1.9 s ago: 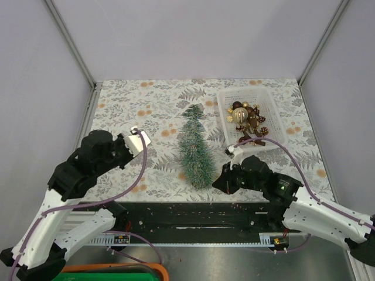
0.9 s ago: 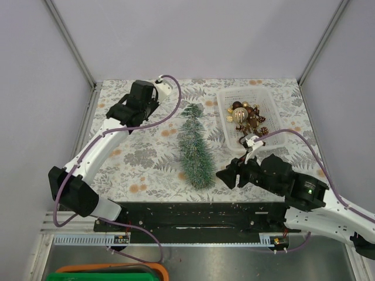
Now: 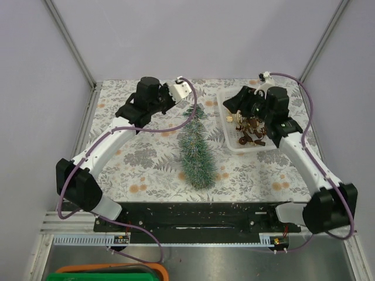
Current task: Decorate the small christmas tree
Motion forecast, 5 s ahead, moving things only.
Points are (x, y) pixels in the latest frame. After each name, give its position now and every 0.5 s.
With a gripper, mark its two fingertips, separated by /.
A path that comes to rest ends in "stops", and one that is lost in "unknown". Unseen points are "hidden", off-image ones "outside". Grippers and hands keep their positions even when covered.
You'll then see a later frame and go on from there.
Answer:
robot's left gripper: (174, 98)/(174, 98) (183, 99)/(183, 99) (188, 103)/(188, 103) (193, 99)/(193, 99) (193, 96)/(197, 104) (181, 83)/(191, 103) (143, 77)/(162, 99) (158, 97)/(169, 126) (201, 127)/(201, 155) (227, 144)/(229, 162) (237, 140)/(243, 151)
robot's right gripper: (224, 103)/(234, 105) (204, 89)/(207, 88) (189, 97)/(192, 93) (191, 109)/(193, 107) (199, 110)/(199, 110) (219, 120)/(219, 120) (239, 132)/(239, 132) (237, 151)/(237, 151) (231, 149)/(231, 149) stops

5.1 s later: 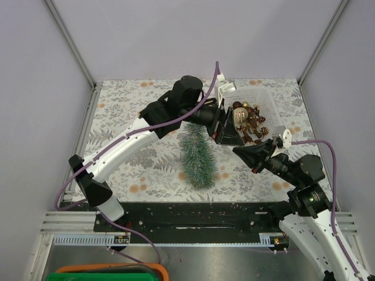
robot's left gripper: (237, 133)/(245, 143) (245, 123)/(253, 133) (227, 116)/(234, 128) (234, 131)/(237, 146) (237, 142)/(244, 153) (244, 136)/(253, 144) (249, 130)/(260, 137) (257, 125)/(259, 127) (260, 121)/(260, 121) (242, 135)/(242, 135) (208, 136)/(208, 136)
robot's right gripper: (233, 148)/(233, 148) (233, 147)/(233, 147) (235, 145)/(235, 145) (237, 142)/(237, 142) (238, 142)/(238, 142) (237, 142)/(237, 142) (234, 141)/(234, 141) (233, 142)/(233, 142) (232, 143)/(232, 143) (231, 143)/(231, 143) (229, 145)/(229, 145)

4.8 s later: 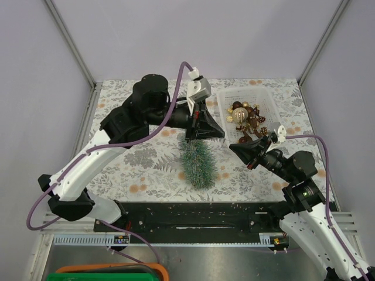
robot's left gripper: (225, 134)/(225, 134) (198, 133)/(198, 133) (179, 140)/(179, 141) (185, 118)/(196, 137) (176, 69)/(195, 85) (194, 80)/(201, 89) (196, 89)/(199, 95) (197, 92)/(197, 92) (203, 92)/(203, 92) (177, 114)/(177, 114) (150, 147)/(150, 147)
robot's right gripper: (230, 145)/(230, 145) (229, 145)/(229, 145) (226, 147)/(227, 146) (225, 148)/(226, 147) (228, 148)/(228, 147) (228, 149)/(228, 148) (228, 148)/(228, 148) (228, 148)/(228, 148) (228, 148)/(228, 148) (228, 149)/(228, 148) (223, 159)/(225, 153)

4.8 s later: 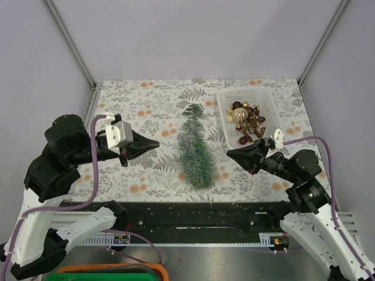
robot's left gripper: (160, 143)/(160, 143) (139, 144)/(139, 144) (136, 151)/(136, 151) (138, 159)/(138, 159) (137, 161)/(137, 161) (130, 145)/(130, 145) (141, 125)/(141, 125) (155, 119)/(155, 119) (161, 125)/(161, 125) (146, 134)/(146, 134) (131, 144)/(131, 144)
robot's right gripper: (226, 152)/(227, 151) (218, 169)/(221, 156) (214, 142)/(222, 128) (191, 135)/(201, 121) (185, 134)/(195, 118) (200, 139)/(211, 122) (201, 143)/(212, 126) (191, 134)/(203, 119) (187, 132)/(193, 124) (195, 129)/(195, 129) (203, 128)/(203, 128)

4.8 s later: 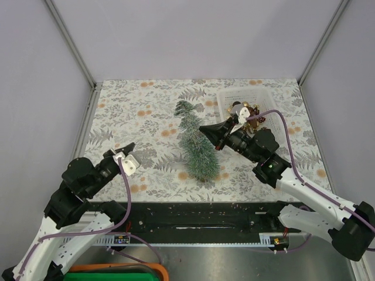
small green christmas tree: (197, 144) (197, 150) (196, 155) (198, 154) (203, 149) (204, 148) (204, 147) (205, 148) (205, 149) (203, 152) (200, 153)
robot's left gripper: (135, 143)/(135, 143) (140, 132)/(140, 132) (165, 103)/(165, 103) (198, 96)/(198, 96) (207, 104)/(207, 104) (212, 103)/(212, 103) (216, 100)/(216, 100) (220, 101)/(220, 101) (221, 103)/(221, 103) (211, 101)/(212, 109) (194, 96)/(200, 116)
robot's right gripper: (200, 127)/(200, 127) (201, 136)/(201, 136) (198, 147)/(198, 147) (194, 150)/(195, 145) (216, 135)/(223, 125) (220, 119)/(233, 112) (213, 118)/(224, 109) (205, 114)/(212, 104) (203, 106)/(205, 103) (211, 105)/(211, 105) (219, 110)/(219, 110)

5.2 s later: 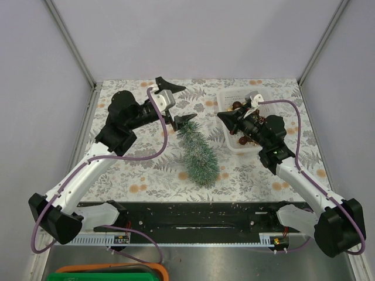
robot's left gripper: (186, 88)/(197, 113) (145, 82)/(166, 101) (142, 108)/(160, 124) (154, 106)/(170, 121) (158, 103)/(173, 118) (160, 101)/(175, 116) (161, 100)/(175, 115) (161, 99)/(176, 114) (161, 98)/(177, 114) (145, 106)/(162, 125) (144, 117)/(160, 136)
robot's right gripper: (219, 113)/(219, 113) (218, 116)/(220, 115) (216, 115)/(220, 112) (196, 117)/(199, 113) (190, 121)/(189, 117) (180, 132)/(179, 128) (178, 136)/(178, 133) (175, 137)/(175, 136) (174, 136)/(174, 136) (192, 107)/(192, 107) (225, 119)/(225, 119)

